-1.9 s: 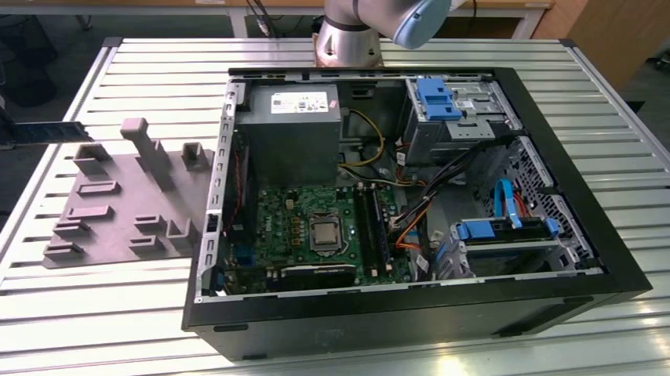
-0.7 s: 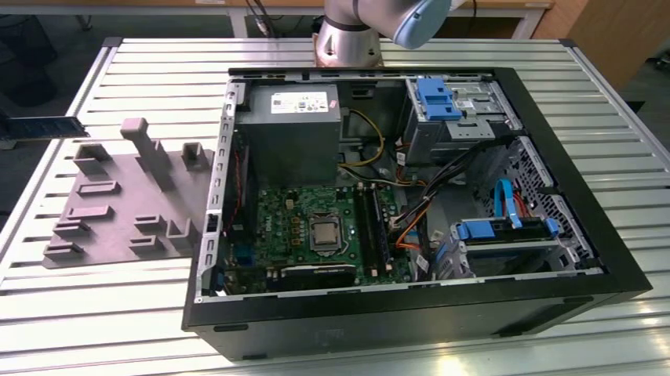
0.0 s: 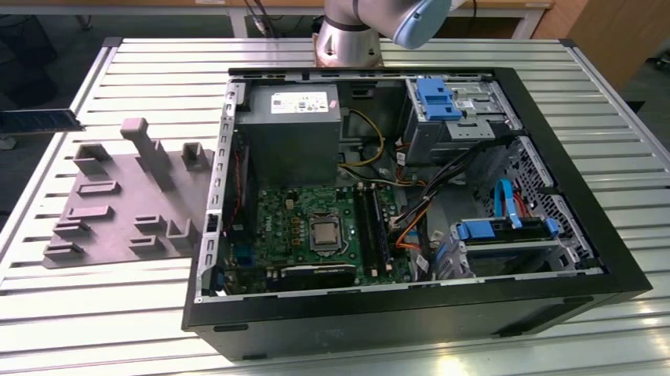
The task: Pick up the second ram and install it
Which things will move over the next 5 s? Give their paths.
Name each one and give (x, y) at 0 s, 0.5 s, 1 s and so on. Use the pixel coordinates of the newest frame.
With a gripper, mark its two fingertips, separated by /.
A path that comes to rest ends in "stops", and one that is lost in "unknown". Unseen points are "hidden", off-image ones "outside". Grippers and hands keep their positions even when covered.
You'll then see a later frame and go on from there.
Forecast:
RAM stick: (2, 122) (1, 118) (0, 116) (0, 116) (2, 116) (5, 116) (9, 116) (13, 116) (16, 116) (19, 116) (23, 116)
gripper: outside outside outside outside outside (1, 132)/outside (5, 132)/(3, 135) (8, 132)/(6, 135) (11, 132)/(10, 135) (15, 132)/(14, 135) (19, 132)/(18, 135)

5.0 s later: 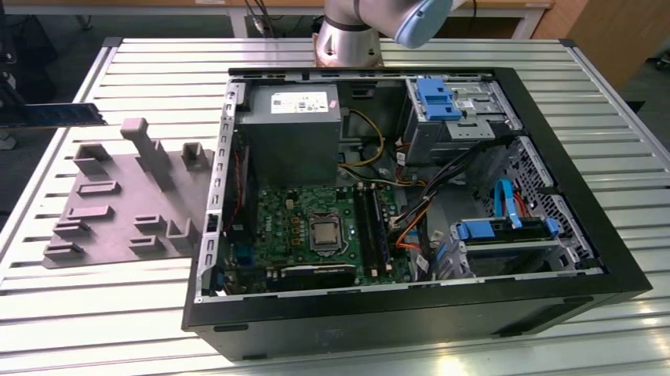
RAM stick: (23, 116) (27, 116) (31, 116) (36, 116) (40, 116) (44, 116) (49, 115) (53, 115) (57, 115) (62, 115) (66, 115)
gripper: (19, 132)/(18, 135) (23, 131)/(21, 135) (27, 131)/(25, 134) (30, 131)/(29, 134) (34, 131)/(33, 134) (38, 131)/(37, 134) (42, 131)/(41, 134) (47, 130)/(46, 133) (52, 130)/(51, 133) (57, 130)/(55, 133) (61, 130)/(60, 133)

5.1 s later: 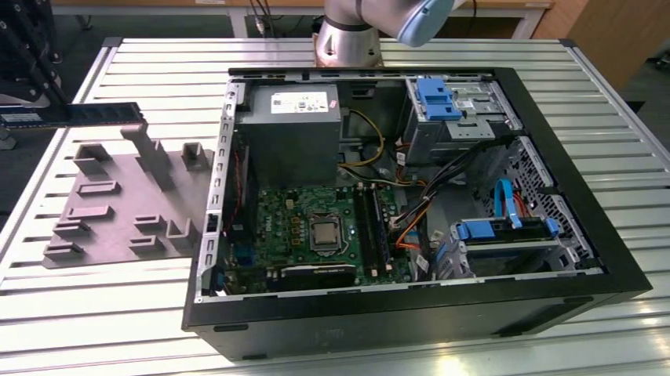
RAM stick: (67, 115) (72, 115) (76, 115) (80, 115) (85, 115) (89, 115) (93, 115) (96, 114) (100, 114) (103, 114) (106, 114)
gripper: (62, 130)/(61, 133) (67, 130)/(65, 133) (71, 129)/(69, 132) (75, 129)/(73, 132) (79, 129)/(77, 132) (83, 129)/(81, 132) (87, 129)/(86, 132) (90, 128)/(89, 132) (93, 128)/(92, 131) (97, 128)/(95, 131) (100, 128)/(99, 131)

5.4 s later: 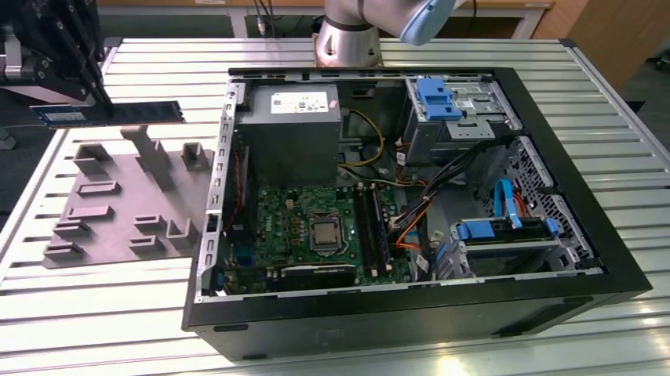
RAM stick: (109, 114) (112, 114) (114, 114) (116, 114) (117, 114) (118, 114) (121, 114) (123, 114) (126, 114) (129, 114) (134, 113)
gripper: (103, 128)/(101, 131) (105, 128)/(104, 131) (107, 128)/(106, 131) (108, 128)/(107, 131) (109, 128)/(108, 131) (110, 128)/(109, 131) (111, 128)/(110, 131) (118, 127)/(117, 130) (119, 127)/(118, 130) (121, 127)/(120, 130) (128, 127)/(127, 130)

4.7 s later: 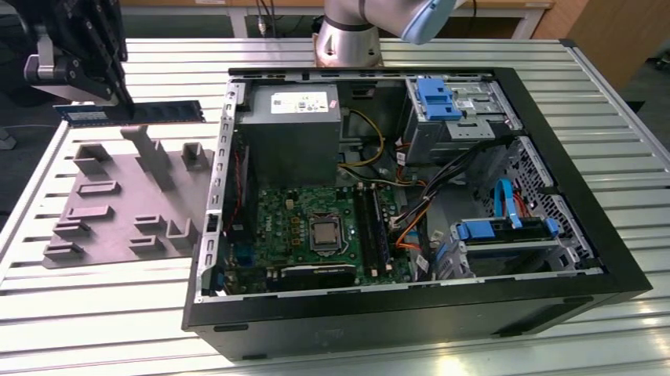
RAM stick: (131, 114) (136, 113) (143, 113) (147, 113) (151, 113) (154, 113) (157, 113) (159, 113) (162, 113) stops
gripper: (124, 127)/(123, 130) (130, 127)/(130, 130) (136, 126)/(135, 129) (140, 126)/(139, 129) (143, 126)/(142, 129) (146, 126)/(145, 129) (149, 126)/(148, 129) (151, 126)/(151, 129) (153, 126)/(153, 129) stops

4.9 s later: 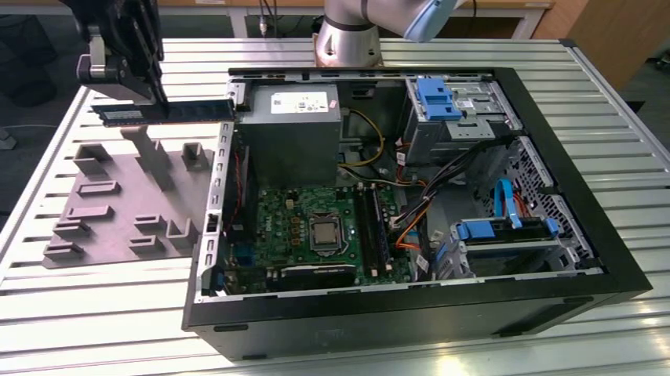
RAM stick: (165, 113) (168, 113) (171, 112) (174, 112) (178, 112) (180, 112) (183, 112) (185, 112) (188, 112) (191, 112) (194, 112)
gripper: (157, 125)/(157, 128) (161, 125)/(160, 128) (163, 125)/(162, 128) (166, 125)/(165, 128) (169, 125)/(169, 128) (172, 125)/(172, 128) (175, 125)/(174, 128) (177, 125)/(177, 128) (180, 124)/(179, 127) (182, 124)/(182, 127) (185, 124)/(185, 127)

